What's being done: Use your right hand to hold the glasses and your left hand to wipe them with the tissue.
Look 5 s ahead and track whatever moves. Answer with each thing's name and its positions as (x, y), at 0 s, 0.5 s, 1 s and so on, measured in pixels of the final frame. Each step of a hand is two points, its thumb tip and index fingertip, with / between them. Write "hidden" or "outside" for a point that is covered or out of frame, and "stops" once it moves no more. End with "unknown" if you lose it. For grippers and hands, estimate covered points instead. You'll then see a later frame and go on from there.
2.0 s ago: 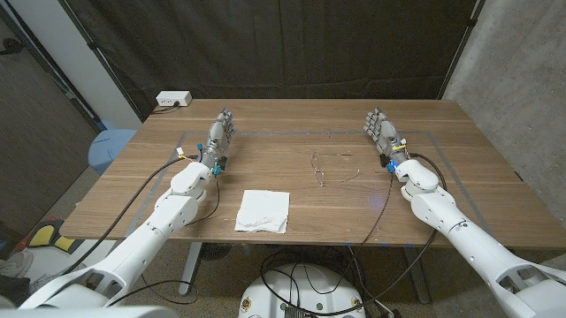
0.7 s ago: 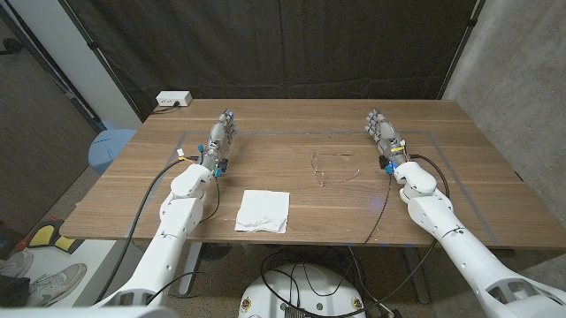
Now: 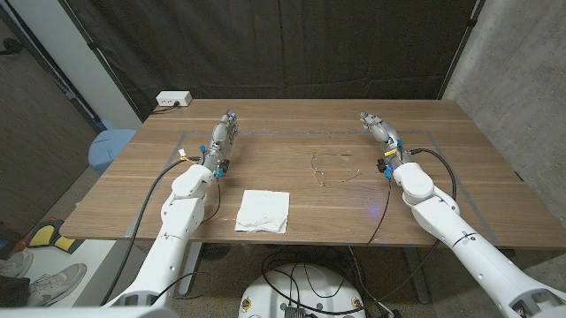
right hand: (362, 114)/(363, 116) (350, 122)/(355, 118) (340, 129)/(346, 124) (330, 136)/(338, 130) (320, 143)/(332, 133) (311, 149)/(326, 136) (306, 153)/(323, 139) (306, 160)/(319, 146) (307, 165)/(320, 153) (307, 168)/(318, 157) (307, 171)/(316, 161)

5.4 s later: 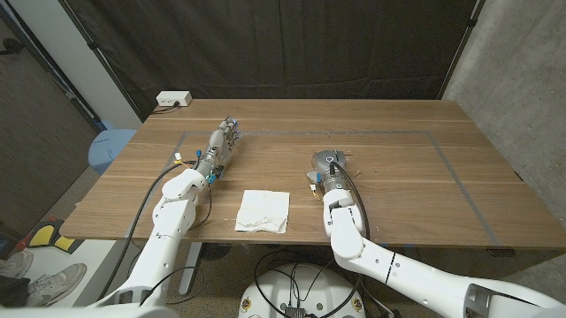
thin-framed clear glasses: (332, 168) (332, 168) (332, 165) (334, 159) (336, 153) (339, 147) (342, 142) (345, 139) (348, 138) stops
left hand: (229, 117)/(235, 120) (229, 117)/(234, 120) (228, 117)/(234, 120) (236, 120)/(239, 120) (243, 122)/(244, 120) (251, 125)/(249, 119) (263, 146)/(261, 134) (268, 169)/(270, 151) (271, 189)/(279, 166) (268, 202)/(282, 179) (261, 212)/(281, 188)
right hand: (307, 174)/(315, 164) (310, 173)/(315, 165) (314, 172)/(316, 165) (316, 166)/(318, 160) (318, 160)/(320, 155) (320, 155)/(323, 150) (323, 149)/(327, 145) (326, 146)/(328, 143) (328, 144)/(330, 141) stops

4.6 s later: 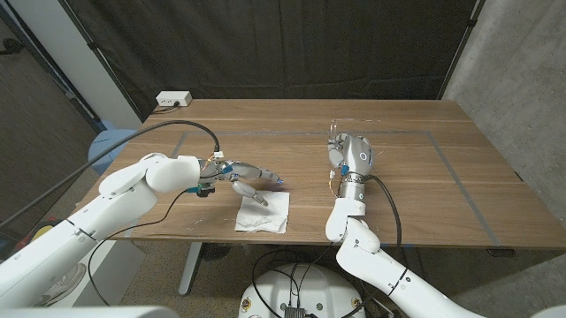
thin-framed clear glasses: (350, 138) (350, 138) (350, 137) (350, 137) (350, 136) (349, 135) (348, 134) (345, 134) (339, 133) (329, 133) (322, 133)
white tissue: (263, 211) (263, 211) (262, 211) (262, 211) (265, 206) (264, 202) (271, 175) (270, 147) (270, 125) (270, 117) (270, 112)
left hand: (267, 205)/(282, 182) (259, 214)/(281, 189) (255, 216)/(280, 193) (251, 219)/(279, 196) (259, 210)/(275, 202) (261, 205)/(268, 200) (265, 179)/(271, 172) (265, 152)/(267, 144) (264, 132)/(265, 123) (264, 124)/(265, 114) (265, 118)/(264, 109)
right hand: (330, 143)/(333, 140) (331, 143)/(333, 140) (330, 143)/(333, 139) (330, 142)/(333, 139) (330, 141)/(333, 138) (329, 140)/(332, 137) (328, 140)/(329, 135) (326, 139)/(327, 135) (321, 139)/(322, 134) (313, 139)/(314, 135) (306, 140)/(308, 135)

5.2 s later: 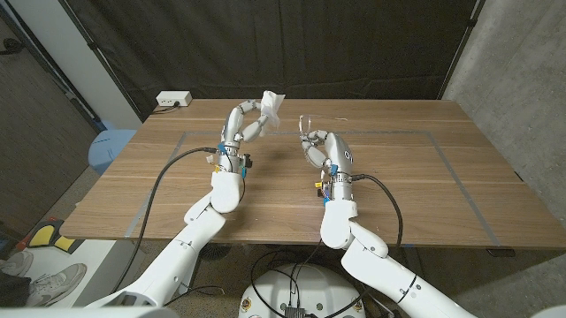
white tissue: (271, 111) (281, 114) (289, 116) (293, 117) (296, 119) (299, 121) (297, 125) (294, 125) (293, 119) stops
left hand: (266, 117)/(264, 108) (275, 118)/(273, 110) (282, 120)/(281, 111) (287, 121)/(286, 112) (289, 123)/(289, 113) (291, 124)/(292, 115) (292, 127)/(294, 118) (290, 128)/(292, 118) (290, 123)/(292, 113) stops

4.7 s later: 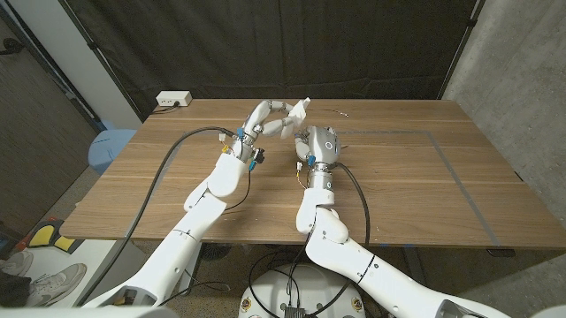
thin-framed clear glasses: (319, 129) (324, 129) (326, 129) (328, 130) (332, 131) (326, 130) (324, 139) (322, 149) hidden hidden hidden
white tissue: (295, 117) (295, 118) (293, 117) (291, 113) (272, 100) (259, 103) (254, 123) (249, 143) (250, 154) (247, 163) (247, 164)
left hand: (291, 121)/(293, 110) (290, 123)/(292, 112) (289, 122)/(291, 112) (287, 119)/(289, 111) (267, 106)/(268, 100) (253, 110)/(255, 103) (250, 126)/(252, 119) (247, 142)/(249, 134) (250, 150)/(252, 141) (262, 145)/(257, 125) (271, 132)/(262, 109)
right hand: (298, 138)/(301, 133) (301, 136)/(303, 131) (304, 135)/(306, 131) (307, 135)/(308, 131) (310, 136)/(312, 133) (308, 138)/(311, 133) (306, 146)/(310, 142) (305, 155)/(309, 151) (302, 161)/(309, 158) stops

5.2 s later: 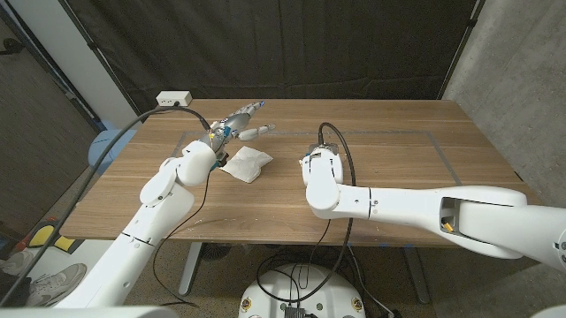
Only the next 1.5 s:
left hand: (274, 126)/(264, 102) (272, 121)/(261, 97) (270, 118)/(257, 94) (265, 114)/(252, 90)
right hand: (300, 163)/(308, 159) (295, 162)/(308, 157) (287, 156)/(307, 149) (286, 142)/(302, 139)

